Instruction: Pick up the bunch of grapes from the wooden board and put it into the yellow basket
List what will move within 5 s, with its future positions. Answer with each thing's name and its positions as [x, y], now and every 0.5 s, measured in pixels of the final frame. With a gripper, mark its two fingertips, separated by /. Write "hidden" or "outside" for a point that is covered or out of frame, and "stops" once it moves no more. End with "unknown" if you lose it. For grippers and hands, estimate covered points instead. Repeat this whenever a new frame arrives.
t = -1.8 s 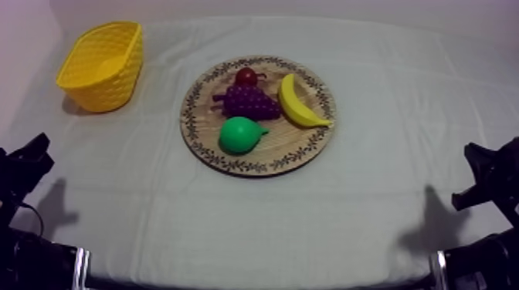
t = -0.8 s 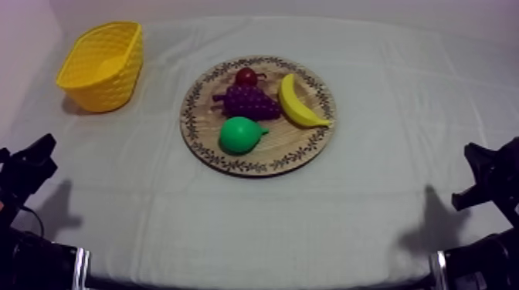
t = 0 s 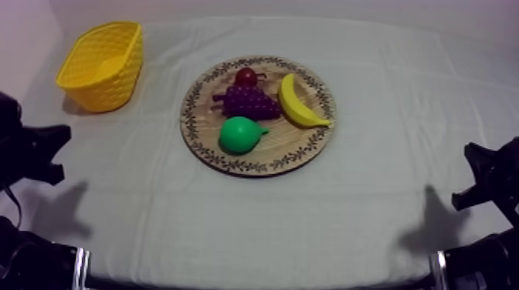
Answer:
robot's left gripper: [68, 139]/[68, 139] [80, 84]/[80, 84] [146, 54]/[146, 54] [214, 62]/[214, 62] [238, 68]/[242, 76] [231, 62]/[244, 88] [228, 62]/[246, 94] [233, 69]/[251, 102] [233, 73]/[250, 105] [235, 77]/[251, 108] [236, 81]/[252, 112]

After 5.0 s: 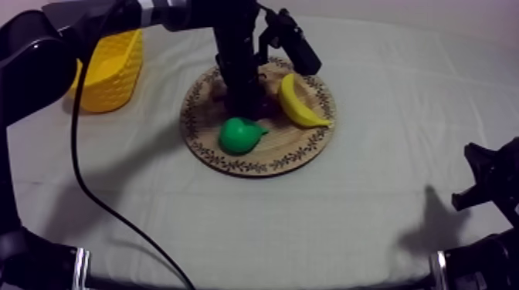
purple bunch of grapes: [247, 103] [249, 104] [250, 105] [251, 106] [251, 106] [250, 102] [250, 94] [251, 81] [248, 66] [225, 48] [187, 29]
robot's left gripper: [236, 81]/[252, 112] [236, 86]/[252, 118] [239, 90]/[253, 122] [240, 92]/[254, 124] [241, 94]/[254, 125] [239, 90]/[254, 120] [235, 83]/[250, 113] [233, 69]/[250, 101] [232, 54]/[250, 86] [206, 39]/[228, 67] [171, 28]/[195, 49]

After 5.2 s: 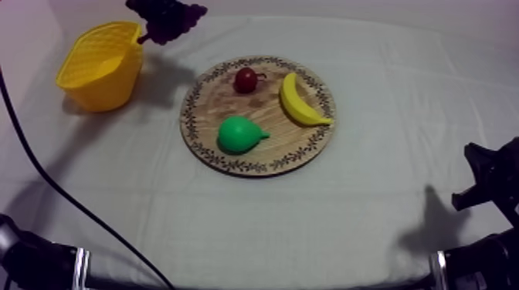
purple bunch of grapes: [172, 21] [138, 10] [103, 10] [88, 12] [92, 21] [97, 37] [100, 49] [102, 55] [107, 70] stops
robot's left gripper: [156, 23]/[181, 41] [123, 14]/[150, 26] [87, 14]/[114, 20] [71, 15]/[99, 16] [72, 28]/[101, 24] [79, 43]/[108, 40] [85, 59]/[112, 56] [84, 59]/[114, 56] [76, 59]/[117, 54] [63, 58]/[105, 50] [52, 63]/[86, 57]

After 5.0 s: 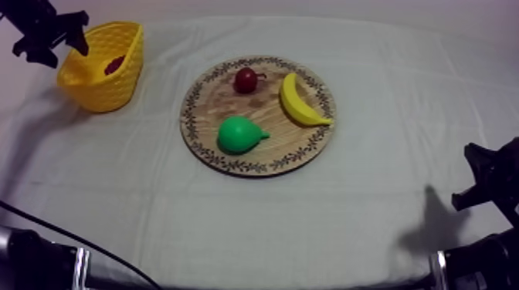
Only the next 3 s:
robot's left gripper: [52, 63]/[86, 57] [46, 69]/[76, 70] [40, 98]/[64, 103] [47, 134]/[51, 134] [47, 155]/[47, 155] [48, 150]/[48, 150] [42, 145]/[42, 145]

